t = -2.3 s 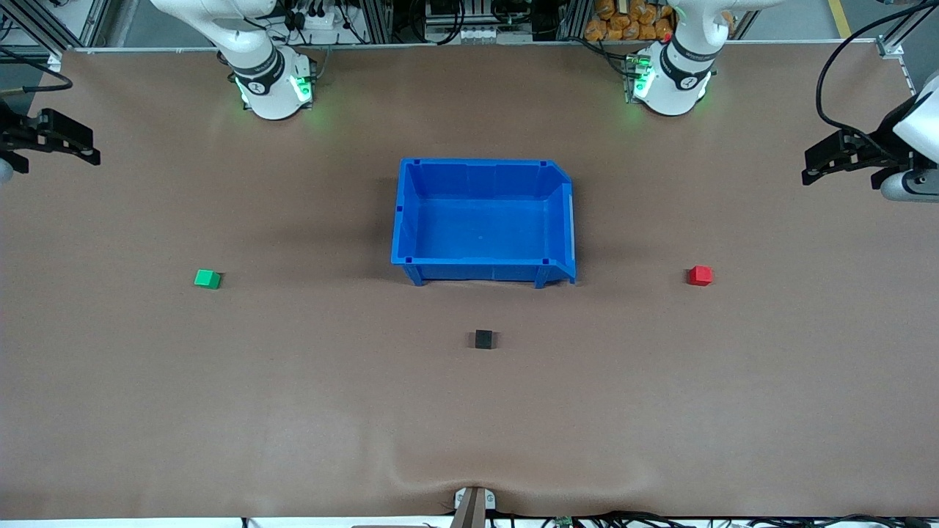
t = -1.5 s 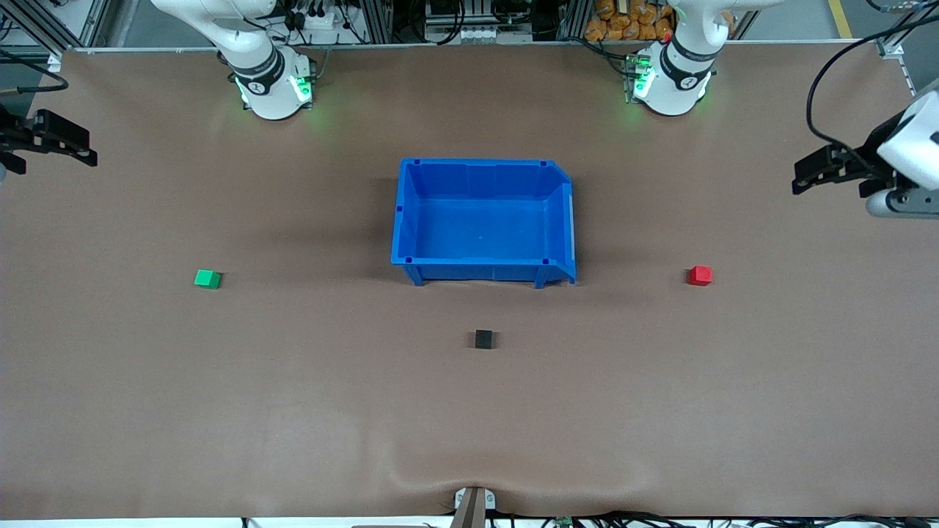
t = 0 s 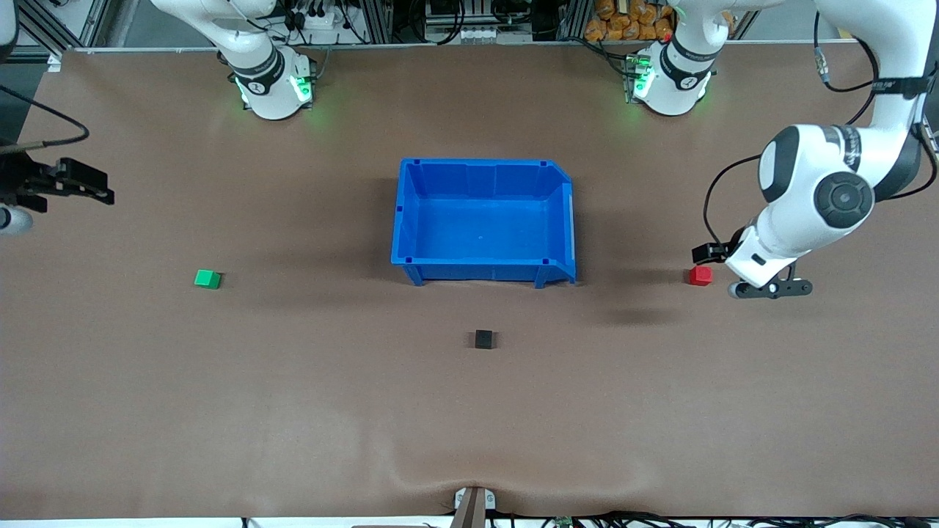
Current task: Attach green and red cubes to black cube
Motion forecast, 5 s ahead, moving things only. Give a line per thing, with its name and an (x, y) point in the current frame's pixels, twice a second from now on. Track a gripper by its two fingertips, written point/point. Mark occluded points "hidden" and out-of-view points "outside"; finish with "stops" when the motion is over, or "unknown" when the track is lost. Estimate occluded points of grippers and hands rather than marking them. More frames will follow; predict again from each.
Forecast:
red cube: (700, 274) (700, 274) (700, 274) (700, 274) (699, 283) (677, 295) (632, 314) (584, 333) (548, 343) (526, 342) (515, 339)
robot's left gripper: (702, 265)/(747, 262) (686, 272)/(727, 272) (689, 277)/(727, 280) (686, 277)/(719, 281) (696, 287)/(712, 287) (676, 303)/(691, 298) (629, 324)/(642, 313) (581, 342)/(589, 326) (545, 357)/(546, 340) (522, 354)/(522, 337) (518, 344)/(518, 328)
robot's right gripper: (50, 207)/(111, 199) (73, 231)/(130, 223) (85, 252)/(138, 246) (96, 266)/(145, 261) (102, 275)/(148, 273) (118, 285)/(161, 284) (136, 291)/(176, 290) (159, 287)/(196, 288) (173, 284)/(208, 286) (186, 284)/(213, 286) (197, 284)/(212, 285)

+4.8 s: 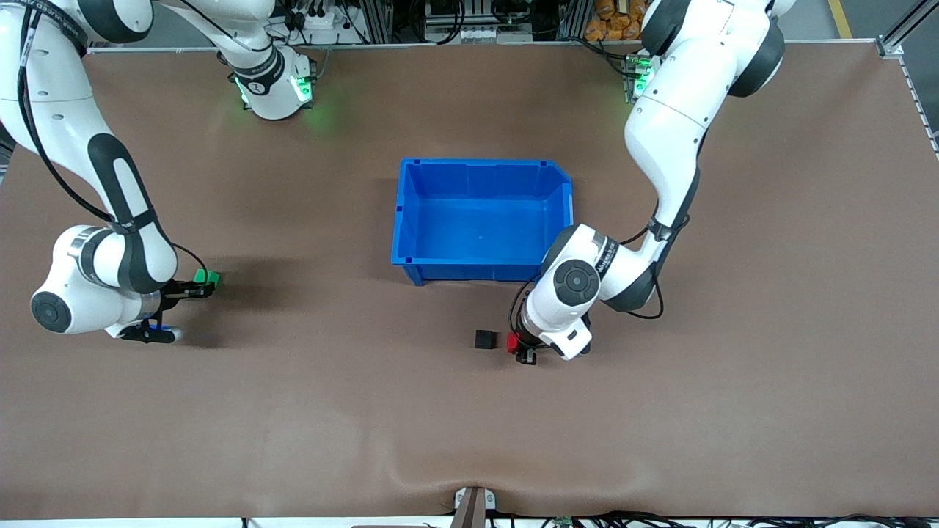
green cube: (207, 279) (209, 277) (224, 279) (254, 285) (284, 292) (309, 301) (335, 315) (362, 328) (396, 338) (423, 342) (445, 338)
robot's left gripper: (519, 349)/(519, 333) (518, 338)/(518, 322) (516, 334)/(517, 318) (509, 340)/(510, 324) (501, 344)/(503, 328) (499, 352)/(502, 324) (513, 357)/(517, 316) (574, 369)/(583, 323) (671, 356)/(690, 312) (714, 305)/(745, 270) (749, 254)/(794, 232)
robot's right gripper: (196, 284)/(212, 285) (199, 283)/(214, 286) (214, 282)/(228, 289) (247, 285)/(260, 295) (277, 288)/(289, 300) (301, 299)/(309, 313) (326, 309)/(332, 324) (352, 323)/(356, 339) (390, 330)/(391, 348) (420, 334)/(419, 351) (443, 329)/(442, 345)

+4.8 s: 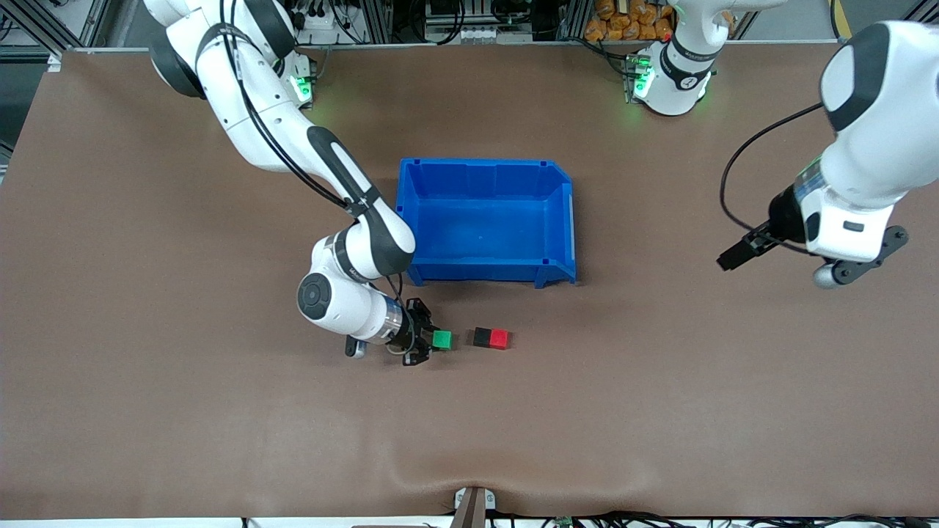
green cube: (442, 339) (451, 336) (461, 334) stops
robot's left gripper: (730, 266)/(771, 239) (770, 237)/(821, 223) (802, 199)/(863, 196) (814, 169)/(880, 172) (820, 165)/(889, 169) (800, 164)/(868, 170) (782, 164)/(849, 169) stops
robot's right gripper: (437, 331)/(436, 348) (451, 325)/(450, 341) (460, 325)/(458, 341) (456, 319)/(454, 351) (443, 330)/(438, 369) (420, 350)/(412, 390) (392, 366)/(380, 408) (368, 367)/(358, 409) (342, 367)/(335, 411) (312, 364)/(308, 411) (272, 346)/(277, 392)

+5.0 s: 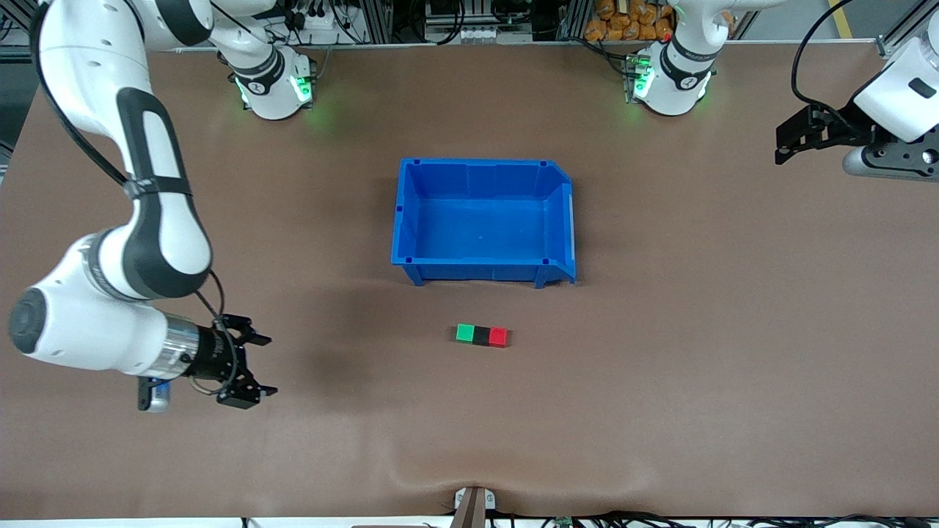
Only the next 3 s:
robot's right gripper: (268, 344)/(274, 390) (201, 314)/(219, 355) (141, 266)/(177, 296) (98, 215)/(147, 233) (74, 167)/(130, 179) (78, 172)/(135, 177) (54, 175)/(115, 175)

